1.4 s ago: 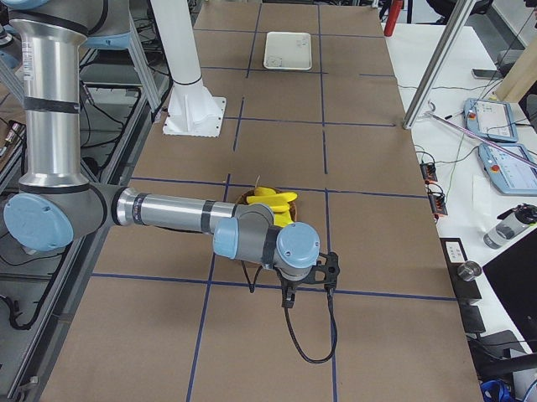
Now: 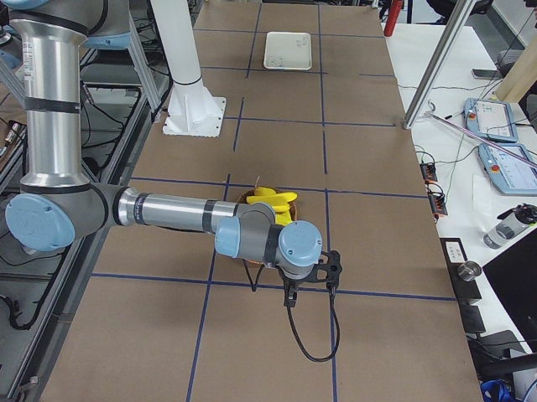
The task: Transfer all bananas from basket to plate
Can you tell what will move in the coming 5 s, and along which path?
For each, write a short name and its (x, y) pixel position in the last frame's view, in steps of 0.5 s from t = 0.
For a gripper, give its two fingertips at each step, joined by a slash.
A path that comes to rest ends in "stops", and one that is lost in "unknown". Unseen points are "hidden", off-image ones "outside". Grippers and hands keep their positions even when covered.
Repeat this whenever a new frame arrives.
robot's right gripper: (293, 264)/(289, 295) (293, 263)/(290, 295) (293, 263)/(290, 295) (296, 258)/(293, 289) (309, 249)/(311, 279) (311, 241)/(314, 271) (309, 233)/(312, 263) (307, 224)/(309, 254) (301, 216)/(303, 244) (282, 203)/(282, 228) (263, 203)/(263, 228)

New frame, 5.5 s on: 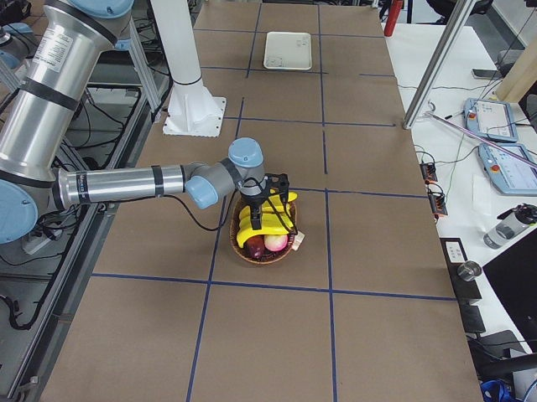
yellow banana: (263, 231) (263, 231) (263, 231) (263, 231) (263, 231) (263, 231) (264, 231) (264, 232) (267, 227) (272, 221) (285, 188)
robot's right gripper: (258, 205)/(259, 228) (256, 213)/(256, 236) (254, 216)/(254, 237) (253, 219)/(253, 238) (253, 221)/(253, 239) (254, 221)/(254, 238) (255, 222)/(255, 238) (255, 226)/(255, 236) (256, 225)/(256, 235) (263, 217)/(263, 228) (288, 168)/(287, 179)

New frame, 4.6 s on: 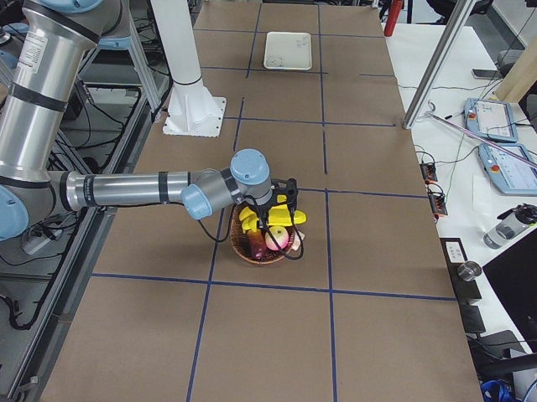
yellow banana: (273, 219) (288, 178) (304, 136) (304, 111) (299, 91) (295, 76) (292, 73) (289, 70) (288, 69) stops
robot's left gripper: outside outside (308, 1)/(308, 6) (312, 23)/(315, 24) (310, 43)/(315, 41) (300, 57)/(307, 50) (291, 63)/(297, 55) (287, 70)/(293, 62) (282, 73)/(288, 66) (282, 74)/(287, 69) (284, 74)/(286, 71)
robot's right gripper: (266, 210)/(266, 222) (294, 154)/(294, 166) (299, 120)/(299, 130) (296, 101)/(296, 111) (285, 82)/(285, 92) (280, 68)/(280, 78) (277, 66)/(276, 76) (272, 62)/(272, 72) (270, 60)/(270, 70) stops

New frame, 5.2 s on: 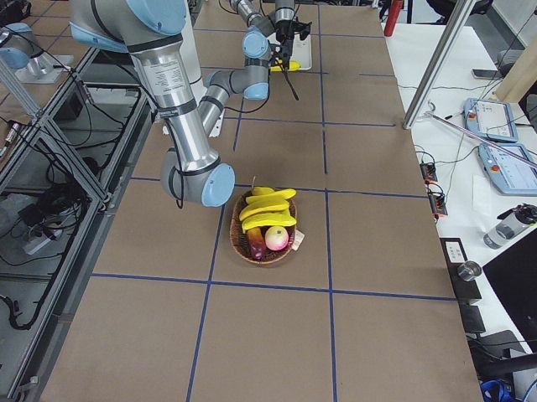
yellow banana: (285, 66) (291, 63) (299, 54) (299, 43) (292, 37) stops
robot's left gripper: (284, 74)/(286, 71) (290, 72)/(292, 69) (307, 61)/(311, 60) (304, 46)/(306, 47) (295, 40)/(297, 42) (294, 39)/(296, 42) (295, 37)/(296, 40) (295, 27)/(299, 34) (299, 19)/(304, 24) (303, 20)/(307, 25) (301, 29)/(306, 34)
robot's right gripper: (269, 56)/(268, 74) (268, 53)/(268, 75) (277, 58)/(276, 81) (292, 73)/(289, 95) (298, 83)/(295, 104) (299, 83)/(296, 105) (300, 82)/(297, 104) (304, 90)/(301, 111) (295, 125)/(295, 146) (281, 159)/(283, 180) (271, 183)/(273, 204)

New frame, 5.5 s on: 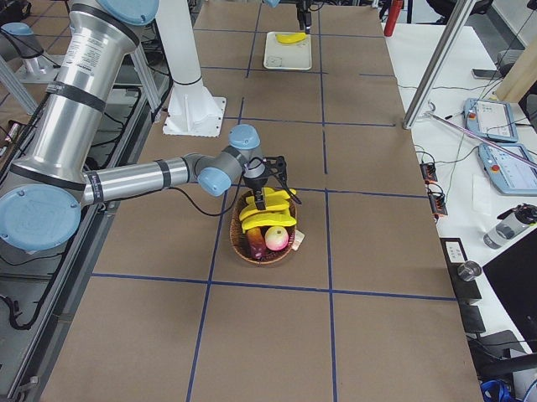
yellow banana: (263, 209) (263, 209) (263, 209) (263, 209) (265, 204) (270, 193) (276, 178) (294, 137) (300, 107) (290, 90) (279, 73)
robot's left gripper: (301, 32)/(306, 36) (301, 32)/(306, 36) (301, 32)/(306, 36) (301, 32)/(306, 36) (301, 32)/(306, 36) (300, 32)/(306, 36) (300, 32)/(306, 36) (300, 40)/(306, 43) (302, 48)/(310, 47) (296, 58)/(303, 55) (289, 67)/(296, 62)
robot's right gripper: (261, 191)/(264, 208) (254, 197)/(256, 213) (254, 200)/(256, 213) (255, 202)/(257, 214) (256, 205)/(257, 215) (261, 201)/(262, 210) (266, 175)/(267, 185) (285, 134)/(286, 145) (291, 95)/(291, 105) (277, 75)/(277, 85) (264, 68)/(264, 77)

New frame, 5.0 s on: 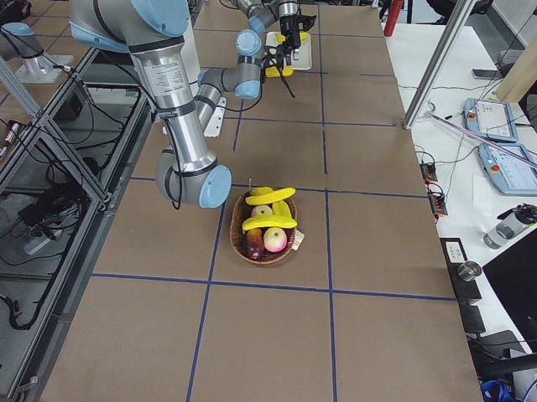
yellow banana: (279, 72) (278, 71) (277, 71) (279, 70) (282, 70) (285, 65) (288, 46) (286, 43) (287, 44) stops
robot's left gripper: (288, 67)/(295, 62) (278, 73)/(284, 68) (275, 75)/(281, 71) (277, 76)/(279, 75) (278, 76)/(280, 74) (290, 72)/(292, 72) (294, 49)/(296, 51) (291, 45)/(292, 48) (292, 45)/(293, 48) (293, 44)/(294, 48) (294, 39)/(296, 47)
robot's right gripper: (264, 67)/(264, 76) (263, 66)/(263, 75) (263, 66)/(263, 75) (263, 65)/(263, 74) (263, 57)/(264, 78) (268, 61)/(268, 83) (277, 76)/(276, 97) (282, 84)/(281, 106) (283, 86)/(281, 107) stops

